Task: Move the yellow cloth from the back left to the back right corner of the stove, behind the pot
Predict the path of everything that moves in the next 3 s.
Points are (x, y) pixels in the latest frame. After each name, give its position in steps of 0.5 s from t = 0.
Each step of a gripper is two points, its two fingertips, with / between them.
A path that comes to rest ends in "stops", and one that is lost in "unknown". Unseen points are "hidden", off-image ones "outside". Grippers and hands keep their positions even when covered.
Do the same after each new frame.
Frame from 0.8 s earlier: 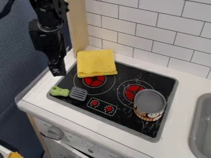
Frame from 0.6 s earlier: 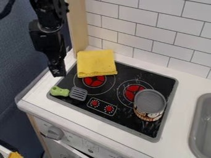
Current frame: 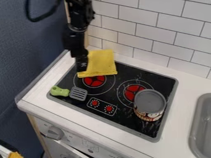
yellow cloth: (96, 63) (97, 63) (102, 65) (117, 72) (138, 79) (156, 84) (157, 84)
mushroom can with grey lid: (150, 105) (150, 105) (150, 105) (150, 105) (153, 107) (156, 110) (157, 112)
black robot gripper: (81, 72)/(83, 67) (90, 72)/(94, 68) (98, 75)/(102, 72) (113, 83)/(118, 79) (135, 90)/(140, 86) (153, 95)/(158, 91) (156, 95)/(162, 91)

